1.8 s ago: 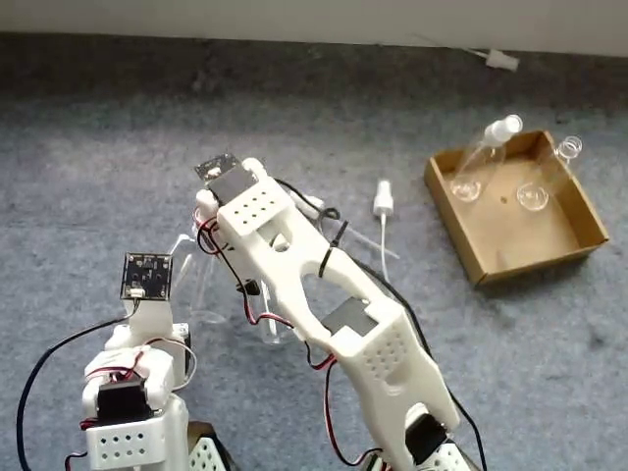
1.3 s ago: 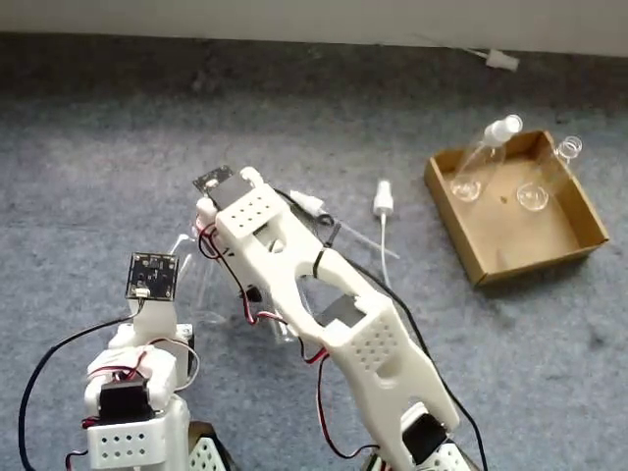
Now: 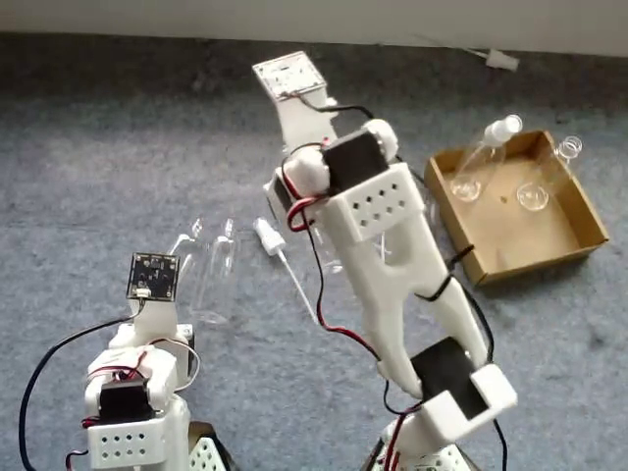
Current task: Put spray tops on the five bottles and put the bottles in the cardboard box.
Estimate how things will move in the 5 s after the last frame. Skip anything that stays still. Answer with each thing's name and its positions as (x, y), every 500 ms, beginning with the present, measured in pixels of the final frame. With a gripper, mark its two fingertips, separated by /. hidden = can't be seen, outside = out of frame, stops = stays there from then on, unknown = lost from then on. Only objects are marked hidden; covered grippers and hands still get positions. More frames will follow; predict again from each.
clear plastic bottle: (320, 216) (380, 252) (397, 295) (408, 317) (411, 321) stops
left gripper: (162, 319)/(176, 319) (162, 319)/(176, 319) (172, 318)/(185, 320) (179, 316)/(192, 318) (187, 307)/(201, 310) (200, 292)/(214, 295) (214, 276)/(230, 280) (230, 260)/(249, 264) (243, 244)/(276, 250) (249, 235)/(299, 243) (253, 233)/(291, 238)
right gripper: (293, 213)/(343, 197) (354, 252)/(403, 236) (375, 292)/(420, 280) (385, 312)/(429, 302) (388, 314)/(432, 306) stops

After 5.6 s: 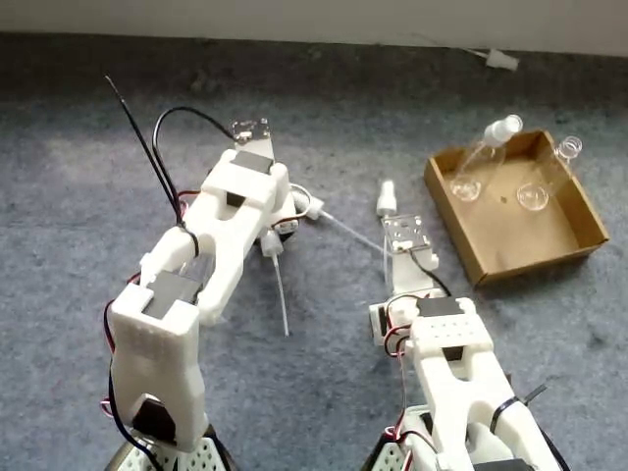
clear plastic bottle: (412, 326) (412, 326) hidden hidden hidden (386, 181) (387, 227) (372, 246) (355, 253) stops
white spray top: (276, 267) (283, 251) (274, 226) (266, 170) (234, 154) (210, 143) (230, 139) (272, 158) (285, 159) (323, 140) (322, 140)
left gripper: (257, 231)/(281, 232) (267, 213)/(290, 214) (262, 180)/(290, 182) (246, 123)/(286, 124) (208, 112)/(255, 116) (176, 104)/(229, 105) (187, 102)/(246, 100) (226, 129)/(288, 136) (241, 132)/(302, 138) (293, 111)/(344, 118) (296, 109)/(343, 116)
right gripper: (388, 313)/(432, 306) (388, 313)/(432, 306) (375, 290)/(420, 280) (352, 255)/(399, 243) (344, 192)/(402, 183) (345, 172)/(411, 163) (349, 212)/(411, 201) (339, 231)/(395, 220) (320, 239)/(373, 227) stops

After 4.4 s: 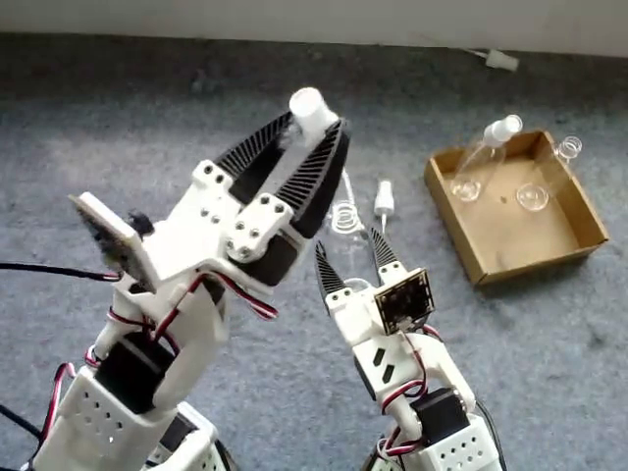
white spray top: (323, 140) (322, 140) (322, 139) (318, 138) (313, 136) (311, 137) (312, 142) (316, 155) (333, 191) (341, 208) (346, 215)
left gripper: (292, 111)/(344, 119) (295, 110)/(343, 116) (298, 108)/(342, 113) (291, 107)/(337, 112) (282, 106)/(330, 111) (278, 108)/(327, 112) (282, 113)/(328, 118) (290, 125)/(333, 131) (313, 160)/(351, 170) (325, 177)/(358, 187) (330, 185)/(362, 195)

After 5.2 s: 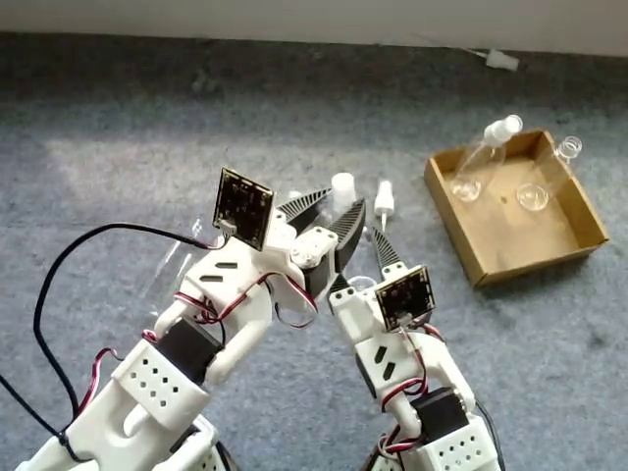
clear plastic bottle: (356, 253) (357, 257) (358, 261) (360, 262) (362, 262) (372, 258) (422, 243) (497, 221) (549, 211) (589, 206) (588, 209)
white spray top: (347, 218) (348, 224) (352, 226) (356, 222) (359, 219) (368, 216) (420, 198) (504, 177) (564, 172) (606, 178) (604, 183)
left gripper: (332, 188)/(364, 198) (331, 196)/(365, 206) (333, 202)/(367, 214) (332, 207)/(368, 221) (321, 216)/(359, 232) (281, 232)/(312, 243) (247, 248)/(266, 250) (253, 259)/(267, 261) (254, 265)/(268, 267) stops
right gripper: (326, 244)/(374, 228) (328, 248)/(374, 233) (330, 252)/(376, 237) (330, 251)/(378, 237) (331, 251)/(380, 237) (340, 245)/(391, 234) (389, 218)/(445, 214) (465, 189)/(524, 189) (524, 182)/(579, 187) (572, 180)/(621, 192) (575, 185)/(620, 202)

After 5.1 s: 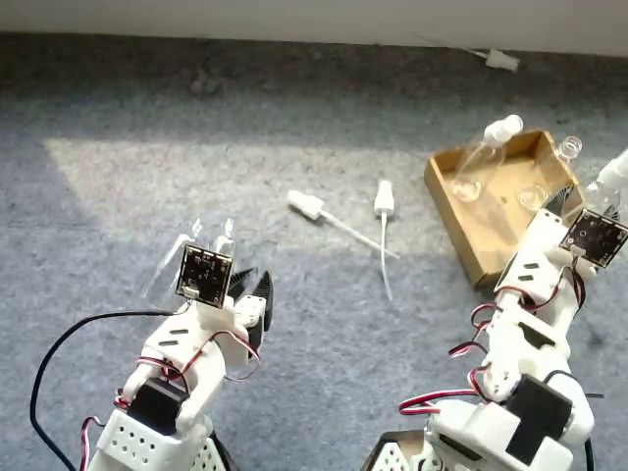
clear plastic bottle: (586, 209) (593, 206) (600, 204) (599, 205) (592, 208) (587, 207) (584, 207) (579, 209) (572, 211) (569, 211) (566, 212)
white spray top: (603, 183) (609, 182) (616, 181) (616, 182) (609, 185) (605, 185) (601, 186) (597, 190) (591, 193) (587, 193) (583, 193)
right gripper: (573, 185)/(618, 204) (584, 181)/(624, 200) (596, 174)/(626, 202) (599, 173)/(626, 207) (589, 180)/(626, 205) (583, 181)/(623, 204) (576, 181)/(620, 203) (568, 180)/(618, 204) (563, 181)/(615, 201) (559, 184)/(612, 204) (556, 187)/(609, 206)

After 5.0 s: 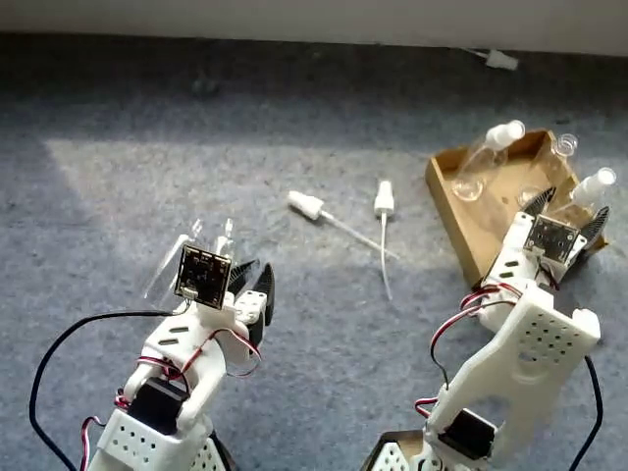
left gripper: (256, 260)/(269, 263) (256, 260)/(269, 263) (256, 260)/(269, 263) (256, 260)/(269, 263) (256, 260)/(269, 263) (256, 260)/(269, 263) (256, 260)/(269, 263) (250, 259)/(264, 260) (207, 259)/(221, 259) (133, 287)/(147, 286) (89, 310)/(103, 307)
right gripper: (555, 187)/(608, 206) (555, 187)/(608, 206) (551, 197)/(603, 215) (551, 197)/(604, 215) (560, 195)/(616, 215) (559, 200)/(618, 223) (548, 227)/(606, 243) (543, 226)/(604, 241) (483, 222)/(549, 229) (392, 228)/(457, 220) (341, 232)/(407, 215)

